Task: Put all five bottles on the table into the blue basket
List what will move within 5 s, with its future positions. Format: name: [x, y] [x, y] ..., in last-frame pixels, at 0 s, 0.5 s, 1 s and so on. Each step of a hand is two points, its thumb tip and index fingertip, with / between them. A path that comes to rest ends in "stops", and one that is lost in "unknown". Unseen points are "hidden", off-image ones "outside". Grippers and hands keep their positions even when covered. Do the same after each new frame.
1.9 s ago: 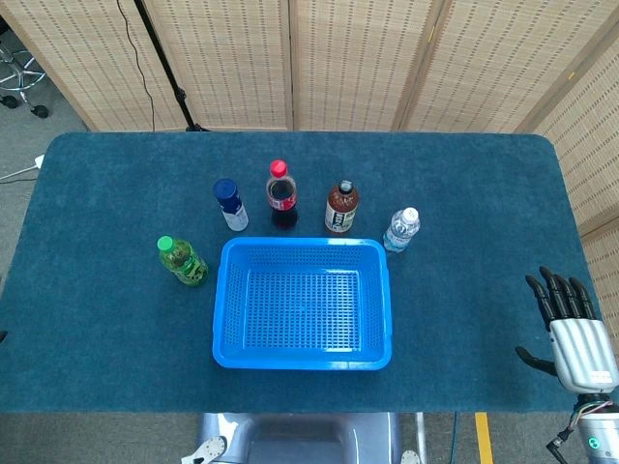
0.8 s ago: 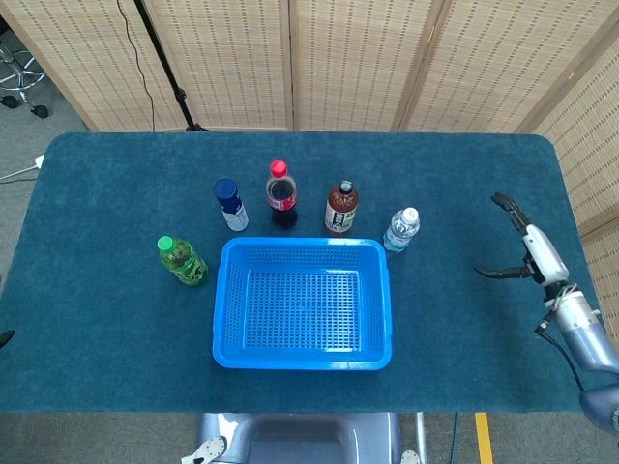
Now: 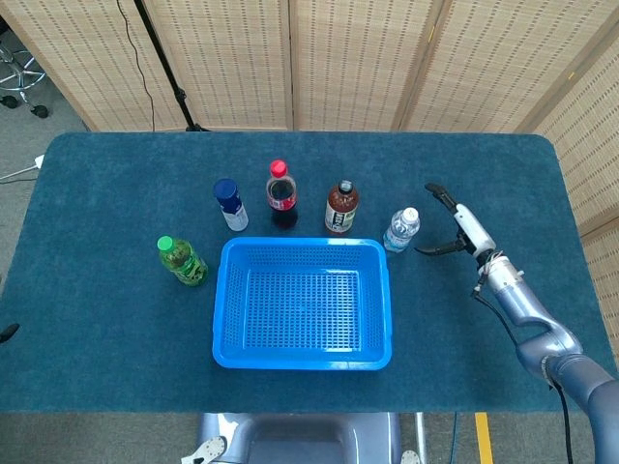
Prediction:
clear water bottle with white cap: [400, 231] [400, 231] [400, 232] [410, 222] [397, 250] [358, 320] [347, 339] [328, 312] [319, 309] stops
left robot hand: [19, 324]/[0, 258] [20, 321]/[0, 256] [22, 320]/[0, 254] [21, 321]/[0, 255] [24, 322]/[0, 255] [28, 324]/[0, 256] [27, 325]/[0, 256] [27, 326]/[0, 256] [40, 311]/[8, 240] [92, 297]/[69, 227] [157, 287]/[146, 220]
right robot hand: [414, 248]/[426, 187] [403, 244]/[413, 185] [397, 240]/[406, 201] [406, 231]/[416, 198] [397, 265]/[397, 227] [362, 339]/[349, 301] [352, 358]/[335, 324] [357, 362]/[324, 304] [417, 343]/[401, 275] [458, 344]/[453, 272] [474, 352]/[475, 280]

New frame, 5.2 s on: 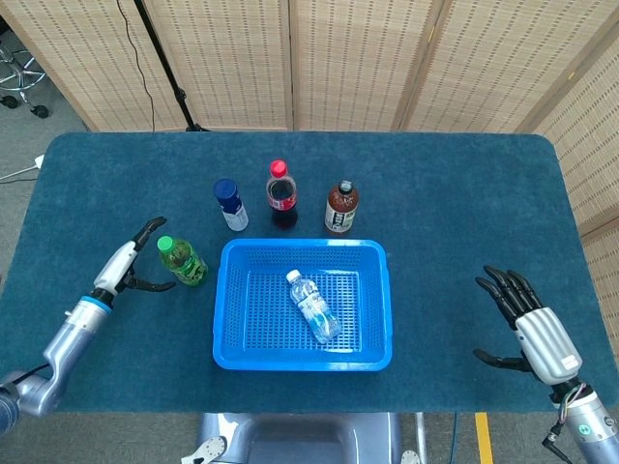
green bottle with green cap: [184, 262] [182, 254] [169, 241] [212, 275] [266, 318] [266, 330] stops
left robot hand: [175, 283]/[165, 219] [190, 269]/[183, 217] [177, 255]/[178, 219] [213, 295]/[227, 250] [263, 338]/[285, 292] [264, 339]/[284, 276] [224, 280]/[221, 209] [170, 231]/[150, 166] [201, 222]/[185, 166] [228, 218]/[215, 170] [238, 213]/[232, 180]
right robot hand: [474, 351]/[476, 279] [473, 350]/[477, 278] [471, 352]/[474, 279] [469, 352]/[471, 280] [468, 351]/[471, 279] [466, 353]/[468, 281] [464, 354]/[466, 282] [458, 355]/[457, 283] [458, 349]/[456, 278] [464, 343]/[464, 273] [469, 340]/[471, 269]

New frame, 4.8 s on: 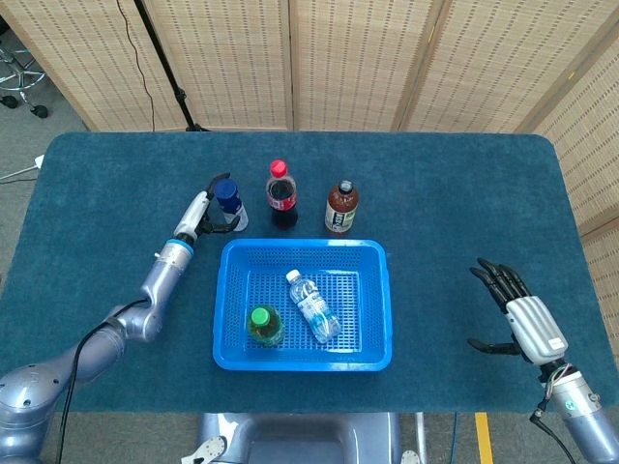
blue and white bottle: [231, 205] [228, 201] [212, 199] [219, 251] [261, 276] [251, 267] stops
left robot hand: [239, 217]/[230, 175] [235, 207]/[234, 186] [219, 209]/[227, 189] [222, 264]/[236, 244] [264, 289]/[278, 256] [245, 289]/[253, 220] [161, 276]/[161, 204] [78, 287]/[55, 221] [63, 289]/[37, 224] [61, 289]/[34, 224] [57, 288]/[29, 224]
right robot hand: [468, 340]/[470, 270] [469, 341]/[472, 269] [467, 343]/[469, 272] [463, 345]/[465, 273] [469, 343]/[472, 272] [469, 345]/[471, 273] [488, 302]/[500, 230] [436, 269]/[443, 198] [387, 245]/[391, 176] [352, 232]/[357, 170] [330, 218]/[337, 172]

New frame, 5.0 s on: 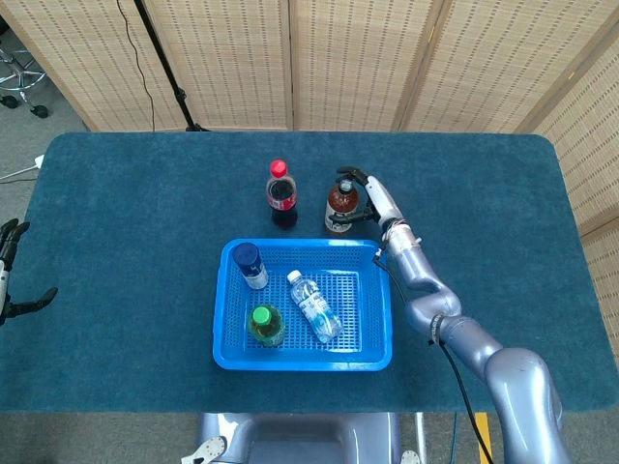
clear water bottle with white cap: [315, 307] [315, 307] [315, 307] [315, 307] [315, 307] [301, 311] [284, 316] stops
green bottle with green cap: [266, 326] [266, 326] [266, 326] [266, 326] [266, 326] [260, 328] [251, 331] stops
brown tea bottle: [340, 209] [352, 200] [370, 215] [377, 256] [357, 282] [343, 301] [337, 308] stops
left robot hand: [57, 288]/[29, 224] [61, 289]/[35, 225] [66, 292]/[42, 226] [70, 295]/[48, 229] [70, 298]/[51, 231] [72, 299]/[54, 233] [74, 301]/[57, 235] [75, 301]/[59, 235] [73, 300]/[54, 234] [63, 296]/[42, 232] [65, 296]/[45, 232]
right robot hand: [330, 218]/[337, 172] [342, 208]/[349, 172] [361, 225]/[367, 192] [368, 270]/[371, 233] [354, 294]/[354, 242] [365, 290]/[365, 212] [369, 255]/[375, 179] [335, 235]/[339, 167] [285, 219]/[292, 156] [285, 210]/[280, 149] [278, 201]/[286, 166]

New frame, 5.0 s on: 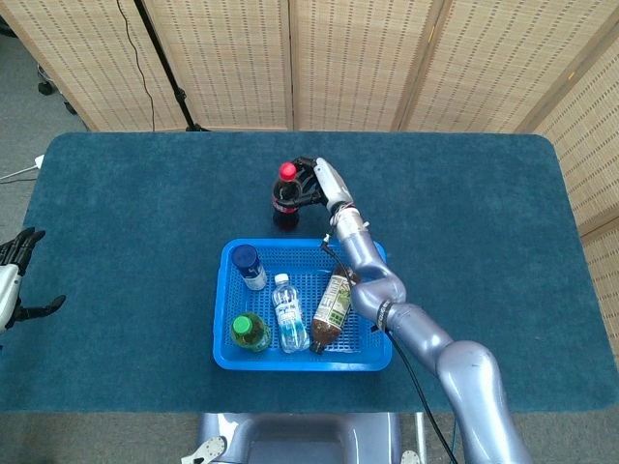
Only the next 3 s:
brown tea bottle: [335, 306] [335, 306] [336, 306] [335, 306] [330, 306] [317, 305] [318, 303]
cola bottle with red cap: [286, 199] [293, 193] [318, 221] [348, 271] [358, 307] [330, 317] [321, 336]
left robot hand: [65, 296]/[45, 232] [69, 298]/[51, 233] [69, 300]/[51, 235] [68, 302]/[49, 236] [68, 302]/[49, 235] [65, 304]/[46, 238] [52, 311]/[29, 246]
right robot hand: [278, 201]/[286, 166] [288, 200]/[293, 162] [315, 232]/[316, 191] [346, 286]/[341, 243] [364, 320]/[351, 270] [383, 314]/[362, 236] [438, 294]/[429, 218]

